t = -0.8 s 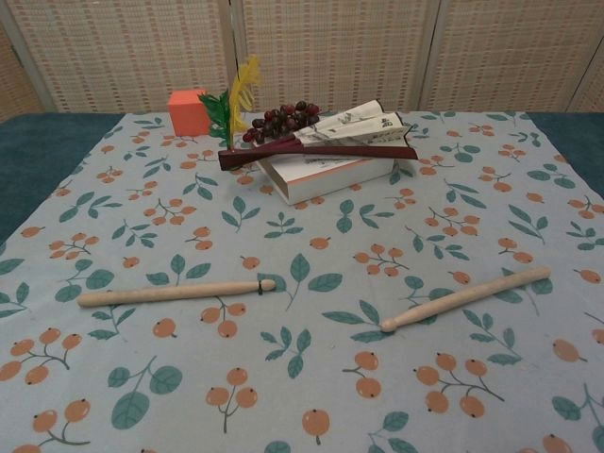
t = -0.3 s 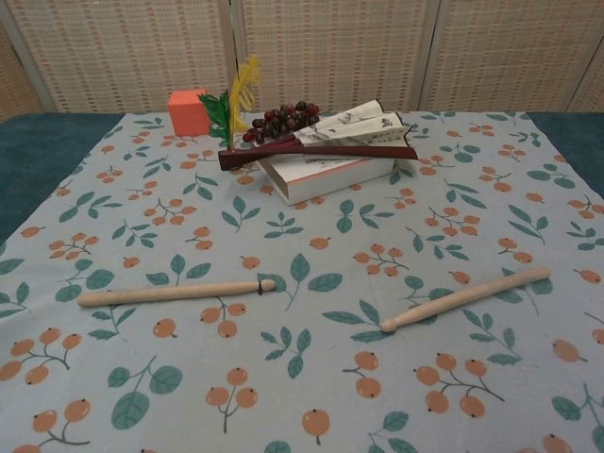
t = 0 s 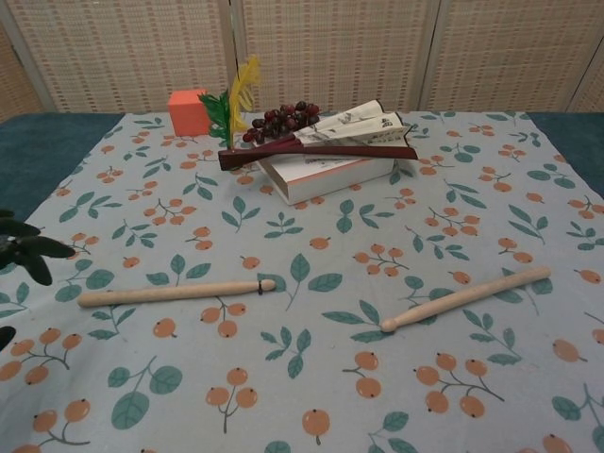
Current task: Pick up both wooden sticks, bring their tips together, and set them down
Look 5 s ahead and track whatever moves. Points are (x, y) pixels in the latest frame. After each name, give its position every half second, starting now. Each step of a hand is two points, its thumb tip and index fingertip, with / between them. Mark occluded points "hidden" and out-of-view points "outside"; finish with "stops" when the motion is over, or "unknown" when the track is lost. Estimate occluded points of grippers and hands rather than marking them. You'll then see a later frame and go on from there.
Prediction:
wooden drumstick with black band: (176, 293) (176, 293) (173, 293) (164, 291) (156, 275) (144, 253) (126, 258) (122, 258) (136, 240) (190, 193) (230, 188)
plain wooden drumstick: (466, 297) (466, 297) (466, 297) (466, 297) (466, 297) (466, 297) (466, 297) (475, 305) (446, 265) (369, 204) (336, 183)
left robot hand: (13, 329)/(48, 282) (84, 325)/(108, 283) (130, 316)/(147, 285) (134, 303)/(149, 284) (127, 290)/(140, 269) (114, 270)/(126, 248) (100, 273)/(112, 253) (95, 273)/(108, 254) (108, 260)/(119, 239) (161, 224)/(168, 202) (198, 225)/(204, 200)
right robot hand: outside outside outside outside outside (566, 288)/(513, 248) (514, 305)/(480, 281) (516, 305)/(497, 289) (485, 277)/(475, 266) (420, 237)/(411, 224) (392, 221)/(384, 208)

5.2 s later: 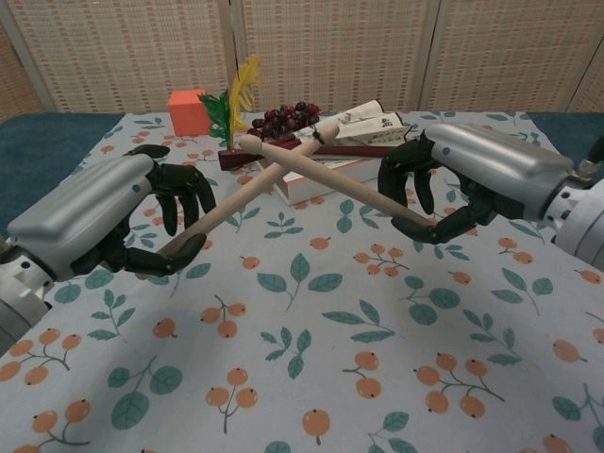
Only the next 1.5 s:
wooden drumstick with black band: (238, 200) (193, 213) (169, 261) (170, 287)
plain wooden drumstick: (340, 183) (414, 216) (457, 255) (475, 270)
left robot hand: (203, 237)/(210, 211) (165, 238)/(174, 214) (140, 265)/(159, 255) (109, 253)/(133, 193)
right robot hand: (394, 221)/(386, 208) (459, 237)/(448, 225) (504, 280)/(458, 234) outside

